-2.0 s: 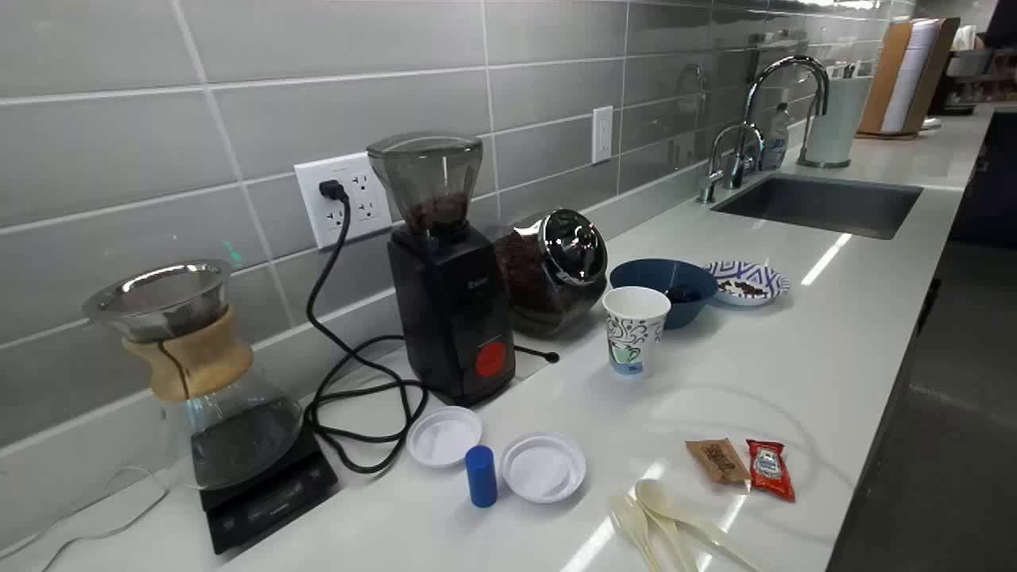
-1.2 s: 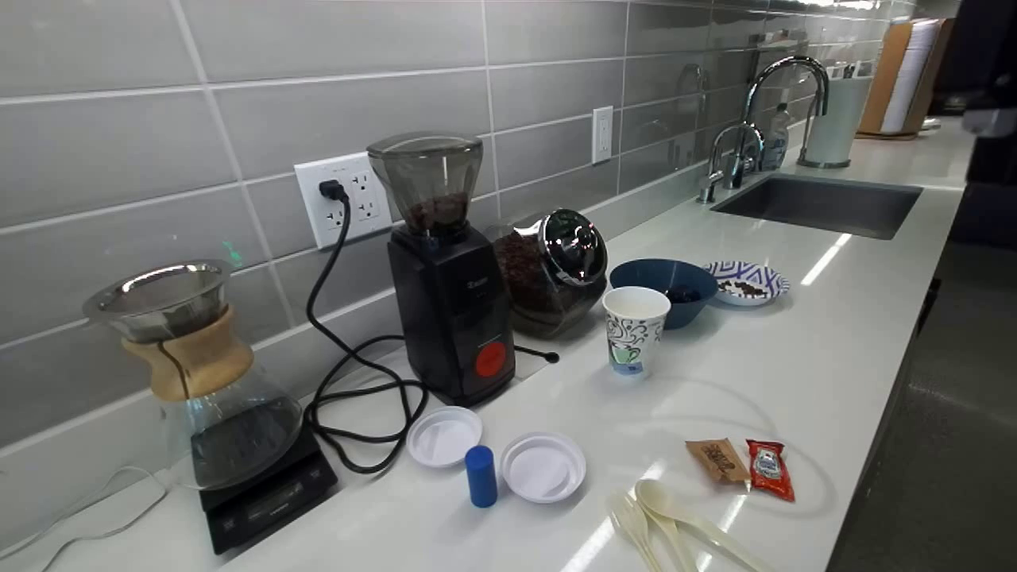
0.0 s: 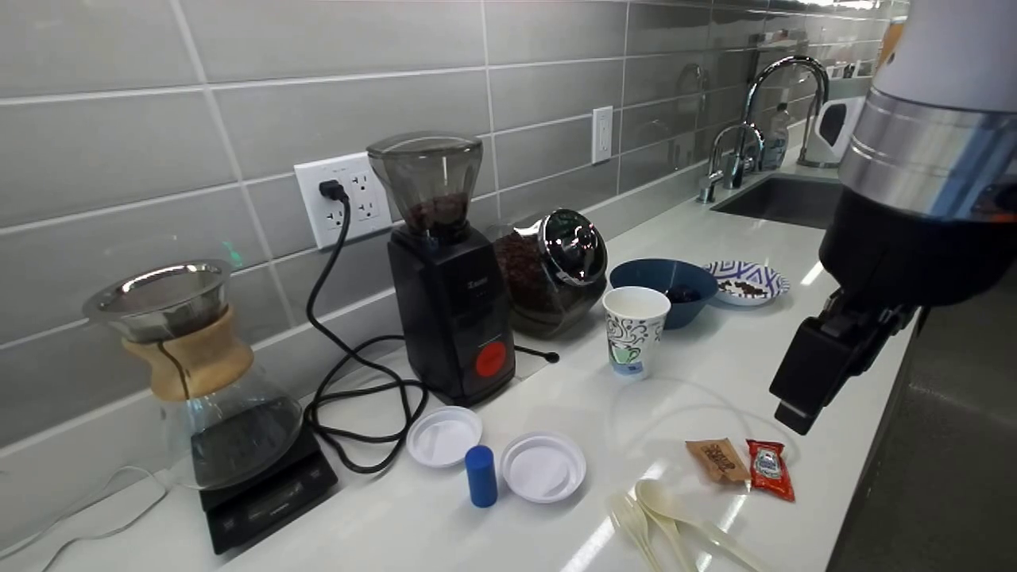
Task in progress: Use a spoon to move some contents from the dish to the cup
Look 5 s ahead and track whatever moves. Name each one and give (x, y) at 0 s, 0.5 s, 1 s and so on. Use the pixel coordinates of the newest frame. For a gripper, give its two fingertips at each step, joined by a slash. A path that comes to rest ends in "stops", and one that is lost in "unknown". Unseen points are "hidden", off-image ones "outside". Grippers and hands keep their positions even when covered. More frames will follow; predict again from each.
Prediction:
gripper: (849, 362)/(792, 418) (845, 365)/(789, 421) (785, 404)/(740, 462) (776, 480)/(734, 541) (749, 513)/(708, 570) (712, 523)/(692, 552) (708, 517)/(687, 547) (707, 510)/(684, 541) (704, 502)/(679, 530) stops

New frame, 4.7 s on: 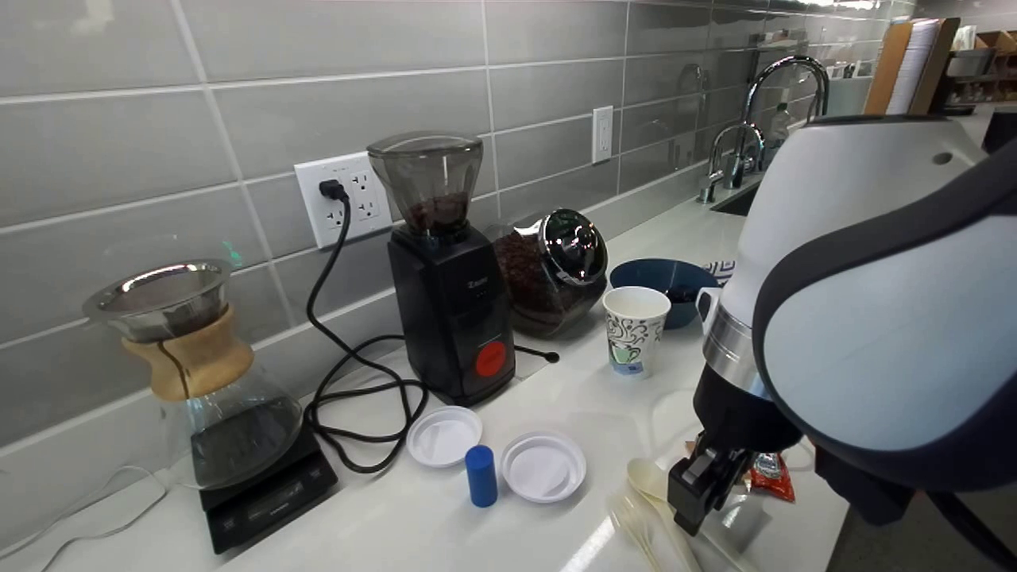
cream plastic spoon: (686, 515) (700, 507) (713, 499) (831, 454) (901, 433) (918, 389) (940, 314) (943, 257) (890, 255) (869, 249) (836, 255)
gripper: (707, 500)/(684, 523) (704, 505)/(687, 522) (701, 508)/(694, 515) (812, 457)/(805, 465) (915, 429)/(907, 437) (928, 427)/(919, 436) outside (957, 257)/(952, 262) (899, 254)/(894, 258) (877, 246)/(872, 250) (862, 253)/(857, 256)

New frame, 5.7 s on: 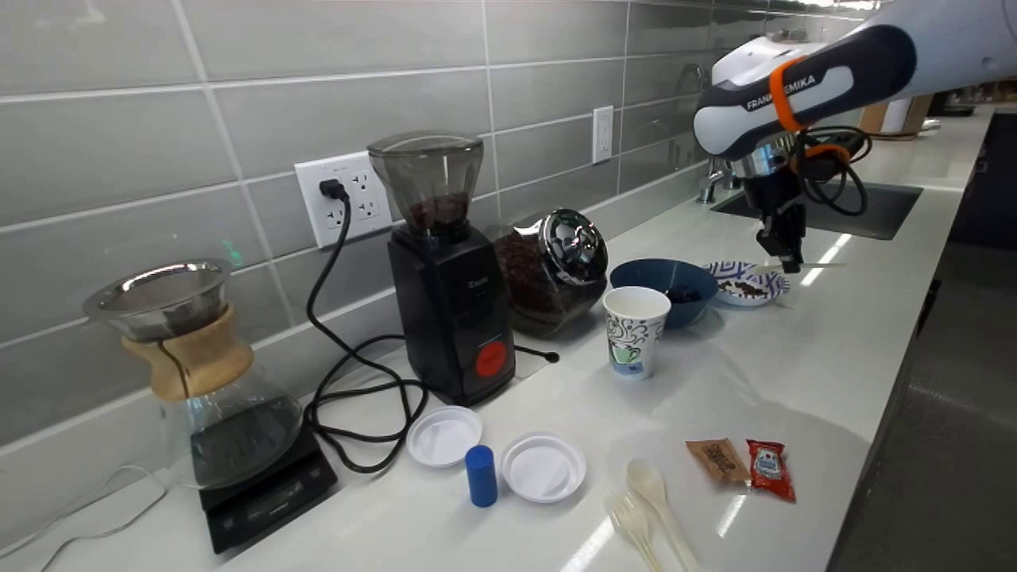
cream plastic spoon: (785, 267) (773, 276) (765, 282) stops
gripper: (798, 266)/(795, 269) (782, 279)/(780, 283) (774, 274)/(769, 281) (773, 240)/(758, 259) (746, 214)/(725, 233) (740, 223)/(719, 233) (787, 219)/(761, 233) (812, 216)/(788, 239) (817, 215)/(792, 240) (790, 234)/(770, 260) (779, 250)/(757, 274)

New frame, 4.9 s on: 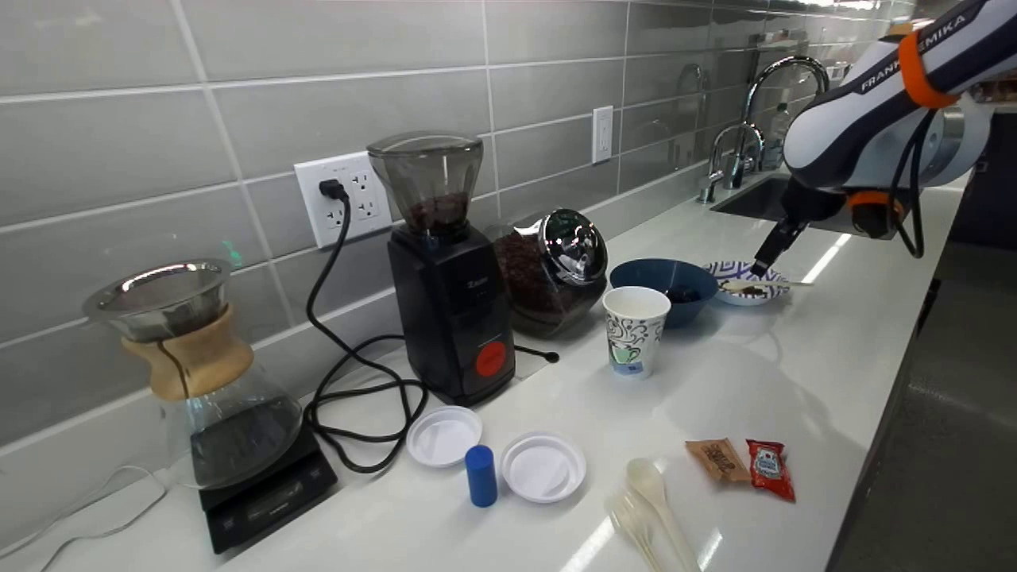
cream plastic spoon: (760, 284) (760, 284) (760, 284) (760, 284) (760, 284) (760, 284) (758, 282) (780, 274) (797, 266) (793, 267) (778, 271)
gripper: (779, 248)/(758, 273) (777, 260)/(763, 275) (781, 268)/(768, 280) (779, 278)/(770, 287) (777, 278)/(771, 285) (772, 281)/(769, 285) (768, 278)/(765, 281) (782, 273)/(780, 276) (807, 262)/(806, 265) (800, 268)/(799, 271) (785, 268)/(784, 271)

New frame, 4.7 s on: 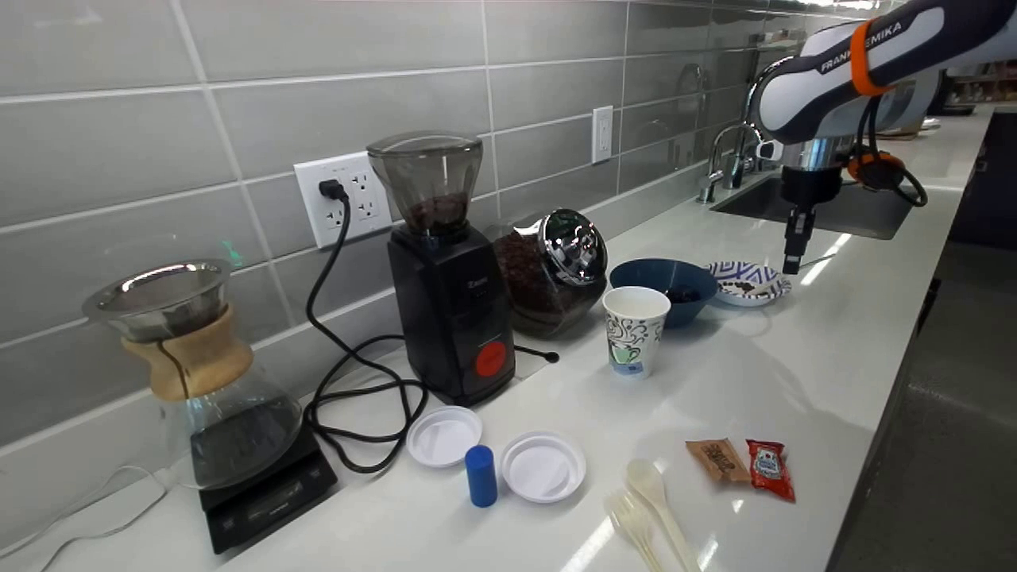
cream plastic spoon: (787, 270) (770, 272) (755, 273) (744, 272) (735, 272) (726, 272) (723, 272) (719, 272) (716, 261) (712, 250) (704, 244)
blue and white patterned dish: (745, 283) (742, 283) (735, 282) (729, 281) (725, 280) (720, 278) (715, 276) stops
a few coffee beans: (744, 289) (741, 288) (737, 287) (730, 286) (725, 285) (720, 283) hidden hidden hidden hidden (668, 249)
gripper: (793, 269)/(792, 272) (777, 266)/(776, 269) (763, 268)/(762, 271) (750, 268)/(751, 271) (742, 268)/(742, 271) (730, 268)/(731, 271) (728, 270)/(729, 273) (725, 273)/(727, 276) (727, 265)/(728, 268) (732, 252)/(734, 256) (712, 235)/(714, 239)

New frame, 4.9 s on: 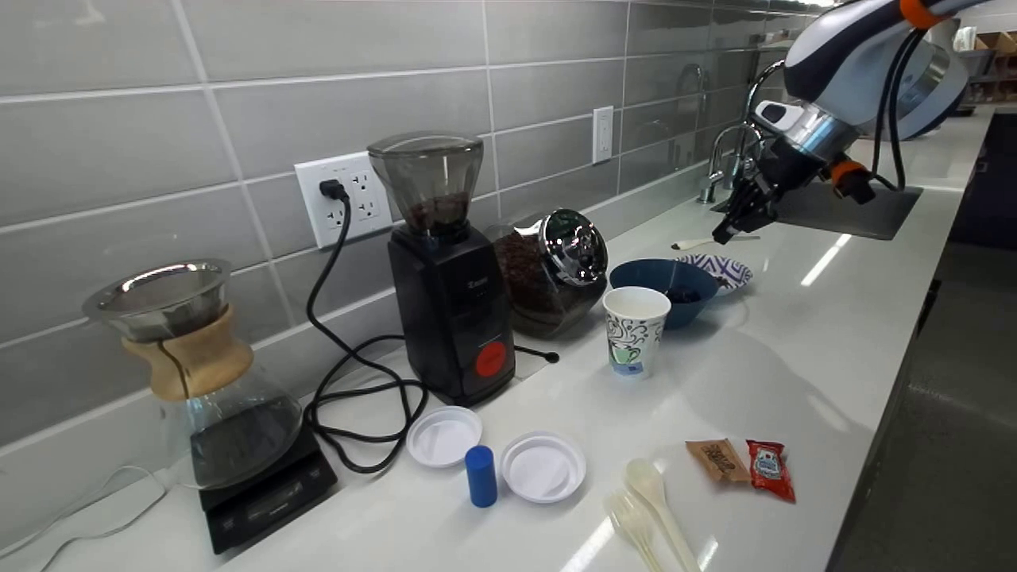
cream plastic spoon: (710, 241) (686, 251) (679, 263) (675, 277) (674, 285) (674, 291) (664, 286) (657, 278) (655, 271) (690, 254) (750, 229)
a few coffee beans: (675, 246) (648, 258) (640, 273) (638, 289) (639, 301) (641, 311) (636, 310) hidden hidden hidden hidden
gripper: (719, 239)/(720, 242) (697, 241)/(699, 245) (678, 271)/(681, 275) (686, 273)/(690, 277) (688, 284)/(691, 289) (687, 285)/(691, 290) (678, 271)/(682, 276) (660, 258)/(665, 264) (664, 255)/(669, 261) (681, 211)/(686, 217) (796, 163)/(797, 170)

